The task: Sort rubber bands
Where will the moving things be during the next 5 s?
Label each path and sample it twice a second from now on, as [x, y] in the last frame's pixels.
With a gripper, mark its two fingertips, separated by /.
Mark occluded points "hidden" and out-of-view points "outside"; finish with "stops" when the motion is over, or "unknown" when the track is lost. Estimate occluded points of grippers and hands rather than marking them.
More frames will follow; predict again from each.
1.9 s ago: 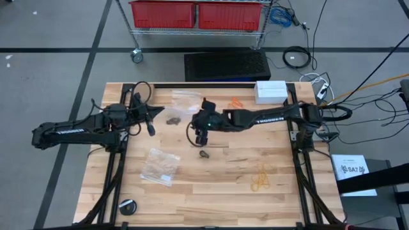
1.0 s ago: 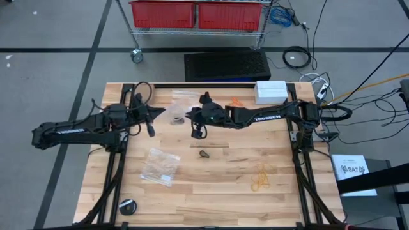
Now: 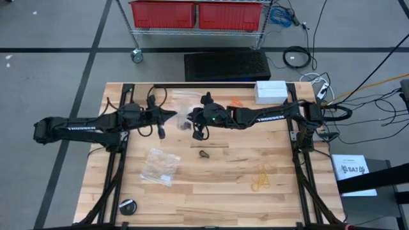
black rubber band: [204, 154] [204, 154] [204, 154] hidden hidden hidden [191, 117] [189, 116] [184, 117] stops
bunch of black rubber bands: [185, 125] [189, 123] [186, 119] [185, 120] [186, 122] [186, 125] [186, 125] [183, 124] [177, 120] [182, 123] [183, 120]
robot's right gripper: [187, 117]/[187, 115] [203, 120]/[205, 113] [205, 158]/[208, 148] [207, 159]/[210, 151] [206, 143]/[206, 143] [200, 119]/[201, 119] [199, 116]/[199, 116] [197, 115]/[197, 115] [191, 118]/[191, 118] [190, 119]/[190, 119] [186, 124]/[186, 124]

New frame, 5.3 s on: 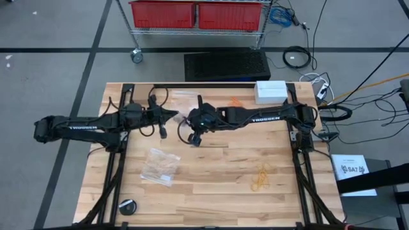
clear zip bag: [187, 119] [190, 120] [191, 121] [192, 121] [192, 120] [192, 119] [193, 125] [195, 133] [195, 133] [194, 133] [201, 137]
black rubber band: [187, 121] hidden hidden [194, 122] [194, 121] [194, 121] [195, 122] [197, 124] [197, 124] [197, 124] [198, 131]
bunch of black rubber bands: [183, 121] [187, 123] [187, 122] [187, 124] [188, 125] [188, 125] [190, 126] hidden hidden [190, 126] [192, 136]
robot's left gripper: [178, 112]/[178, 112] [185, 118]/[185, 118] [186, 117]/[186, 117] [185, 116]/[185, 116] [185, 116]/[185, 116] [183, 113]/[183, 113] [190, 117]/[190, 117] [201, 133]/[202, 137] [204, 123]/[205, 130] [198, 116]/[198, 120] [184, 107]/[184, 110]
robot's right gripper: [190, 125]/[190, 125] [191, 122]/[191, 122] [192, 124]/[194, 118] [203, 127]/[206, 119] [219, 134]/[221, 127] [217, 135]/[219, 131] [215, 127]/[215, 127] [217, 145]/[217, 145] [216, 138]/[220, 133] [206, 131]/[211, 127] [208, 125]/[208, 125]

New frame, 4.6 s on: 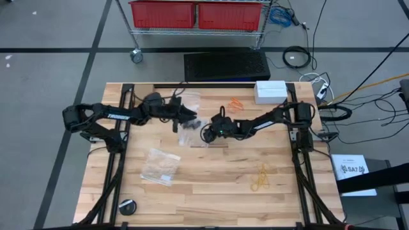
clear zip bag: [194, 133] [203, 139] [203, 139] [203, 139] [206, 136] [202, 132] [200, 127] [200, 128] stops
black rubber band: [197, 124] [198, 132] [198, 132] [198, 132] [199, 132] [199, 130] [199, 128] [199, 130] stops
bunch of black rubber bands: [190, 126] [192, 139] [192, 139] [192, 139] [194, 137] [196, 135] [197, 129] stops
robot's left gripper: [196, 114]/[196, 117] [185, 112]/[185, 115] [188, 118]/[187, 122] [188, 118]/[187, 123] [188, 113]/[188, 118] [190, 116]/[189, 122] [195, 121]/[193, 128] [196, 122]/[196, 125] stops
robot's right gripper: [205, 130]/[210, 127] [207, 124]/[207, 123] [212, 123]/[213, 122] [207, 129]/[211, 123] [208, 126]/[209, 125] [207, 125]/[207, 125] [207, 126]/[207, 126] [207, 128]/[207, 128] [204, 127]/[205, 124] [196, 127]/[198, 122] [199, 125]/[199, 124]

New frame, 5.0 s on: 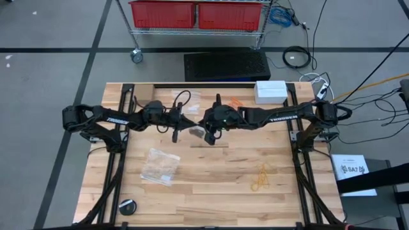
robot's left gripper: [197, 124]/[197, 124] [197, 123]/[197, 123] [197, 123]/[197, 123] [197, 123]/[197, 123] [196, 123]/[196, 123] [195, 124]/[195, 124] [194, 123]/[194, 126] [194, 101]/[196, 108] [189, 101]/[191, 108] stops
robot's right gripper: [199, 125]/[199, 124] [205, 129]/[205, 129] [216, 131]/[217, 130] [223, 132]/[223, 131] [226, 132]/[226, 131] [226, 130]/[226, 129] [224, 123]/[226, 117] [220, 122]/[221, 121] [213, 132]/[215, 127] [208, 137]/[209, 131] [207, 137]/[207, 137]

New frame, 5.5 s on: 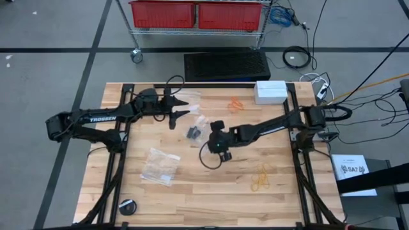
clear zip bag: [200, 134] [202, 133] [207, 132] [210, 141] [211, 148] [212, 144] stops
empty clear zip bag: [186, 102] [186, 102] [186, 102] [186, 102] [186, 102] [186, 102] [188, 104] [191, 106] [195, 110] [197, 111] [202, 114]
black rubber band: [196, 133] [197, 131] [199, 127] hidden [206, 154] [206, 149] stops
bunch of black rubber bands: [192, 133] [193, 131] [196, 127] hidden [204, 158] [204, 153] stops
robot's left gripper: [188, 104]/[189, 111] [188, 104]/[189, 112] [188, 104]/[189, 112] [188, 104]/[189, 112] [188, 104]/[189, 112] [184, 98]/[187, 105] [183, 98]/[184, 103] [183, 100]/[184, 104] [182, 102]/[183, 106] stops
robot's right gripper: [213, 144]/[212, 139] [211, 146]/[209, 143] [205, 146]/[205, 146] [207, 148]/[207, 148] [205, 140]/[205, 140] [198, 122]/[198, 117] [197, 116]/[198, 111] [197, 115]/[198, 114] [216, 123]/[216, 123] [199, 125]/[200, 120] [202, 123]/[202, 122]

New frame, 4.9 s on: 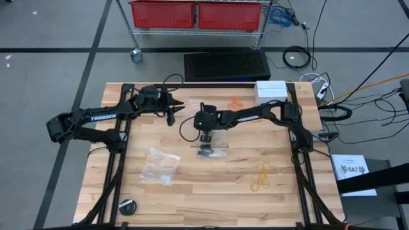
empty clear zip bag: [201, 113] [208, 121] [208, 129] stops
robot's left gripper: [183, 104]/[184, 107] [190, 110]/[190, 114] [194, 112]/[194, 119] [196, 116]/[195, 119] [195, 117]/[195, 117] [196, 116]/[196, 116] [196, 116]/[196, 116] [196, 115]/[196, 115] [195, 114]/[195, 114] [195, 114]/[195, 114] [195, 114]/[195, 118]
robot's right gripper: [201, 124]/[201, 123] [213, 118]/[213, 118] [216, 123]/[216, 123] [217, 124]/[217, 124] [209, 124]/[209, 121] [197, 119]/[199, 113] [200, 117]/[200, 116] [214, 123]/[214, 122] [226, 128]/[226, 128] [230, 132]/[231, 130] [224, 136]/[225, 133]

